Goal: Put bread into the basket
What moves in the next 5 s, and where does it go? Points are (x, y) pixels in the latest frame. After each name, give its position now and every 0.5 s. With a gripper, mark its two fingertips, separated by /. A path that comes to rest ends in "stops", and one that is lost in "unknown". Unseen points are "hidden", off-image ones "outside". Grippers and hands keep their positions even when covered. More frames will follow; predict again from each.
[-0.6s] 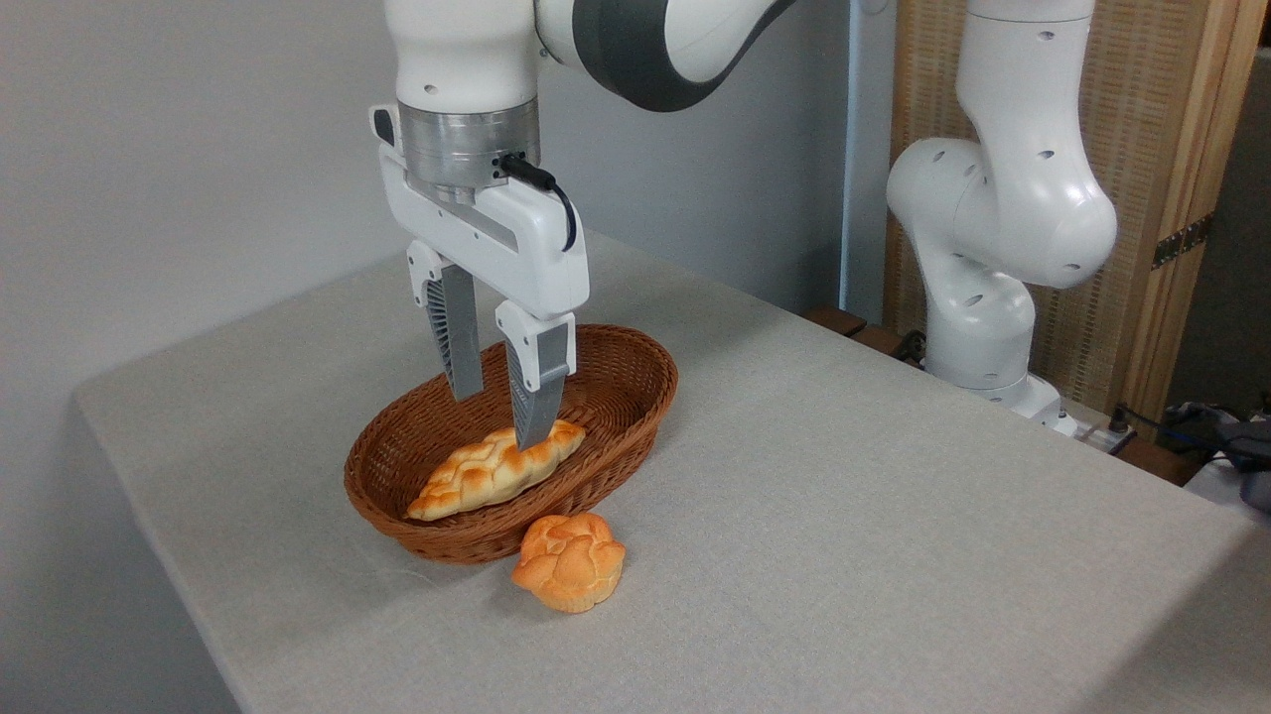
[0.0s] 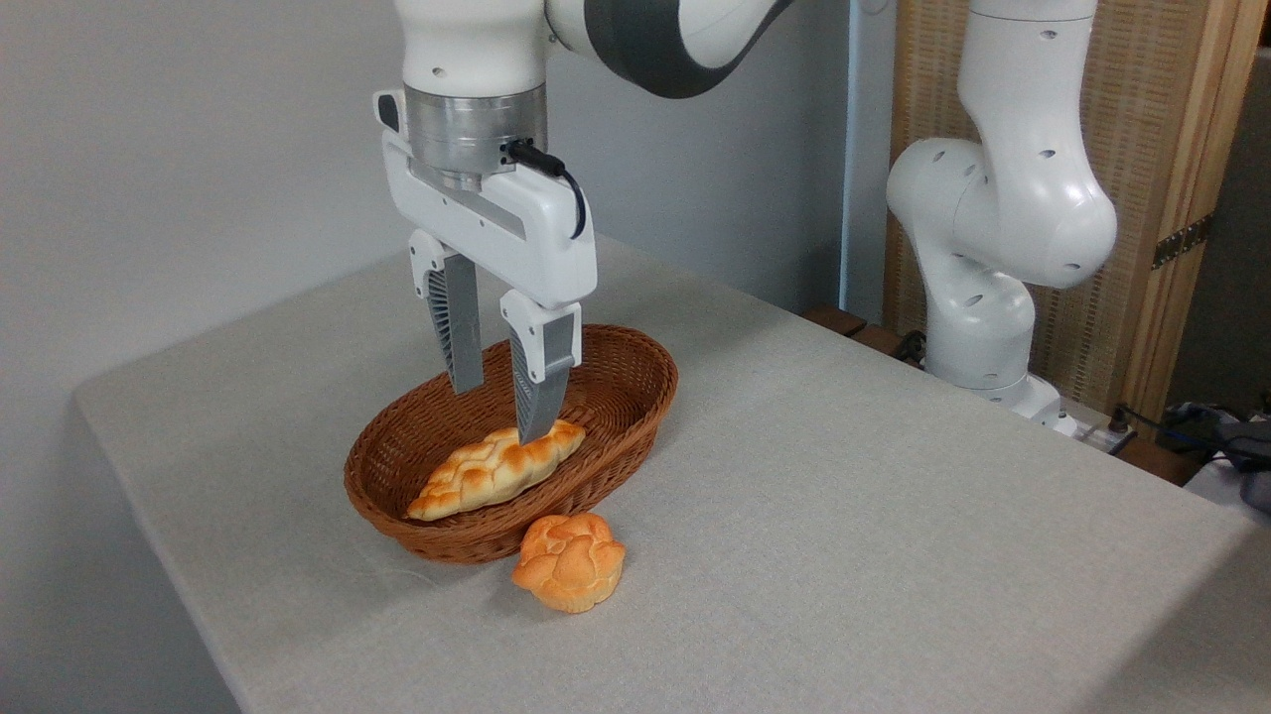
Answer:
round orange bread roll: (570, 561) (570, 561) (570, 561) (570, 561) (570, 561) (570, 561) (570, 563) (570, 568) (535, 524) (492, 468) (449, 413)
robot gripper: (528, 440)/(463, 393) (534, 465)/(508, 404) (548, 494)/(561, 422) (581, 543)/(627, 469) (555, 583)/(618, 510) (552, 599)/(618, 529) (559, 605)/(616, 541) (571, 597)/(607, 551) (542, 546)/(568, 509) (501, 485)/(520, 453) (461, 424)/(473, 397)

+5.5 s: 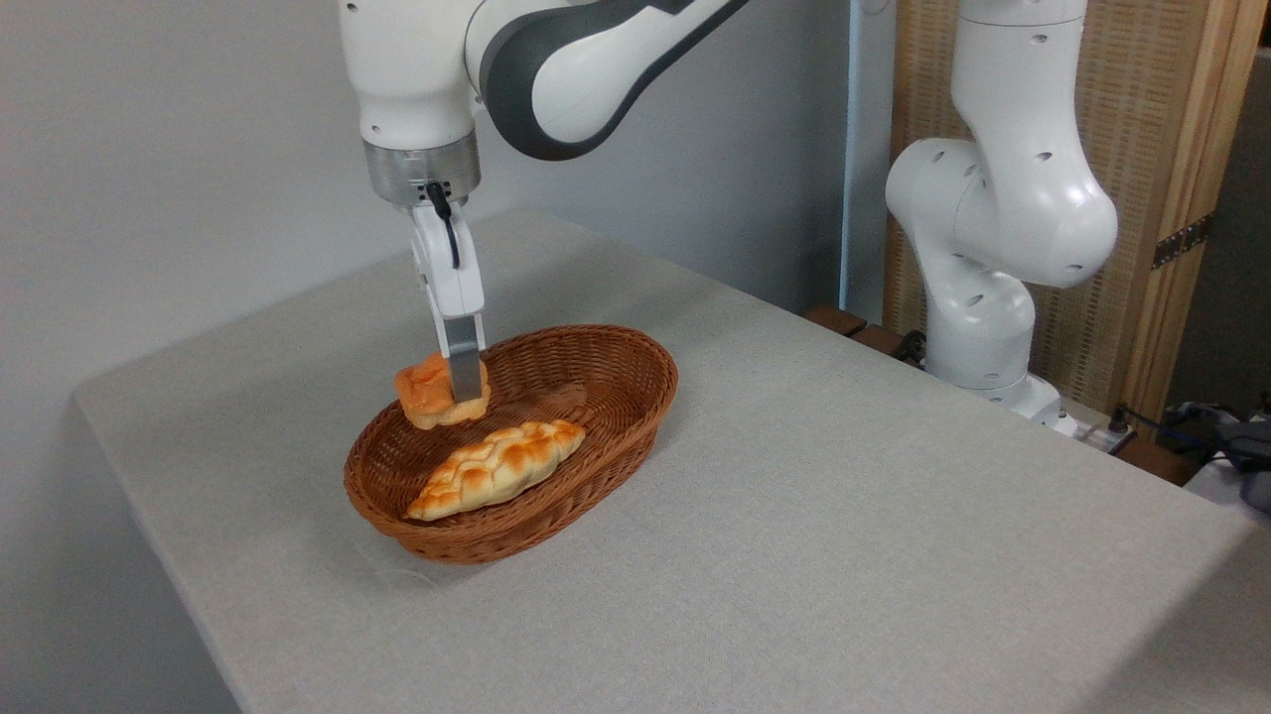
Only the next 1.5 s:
round orange bread roll: (443, 391) (451, 422) stops
robot gripper: (467, 399)/(463, 379) (477, 418)/(459, 377) (510, 462)/(473, 415) (544, 506)/(487, 452)

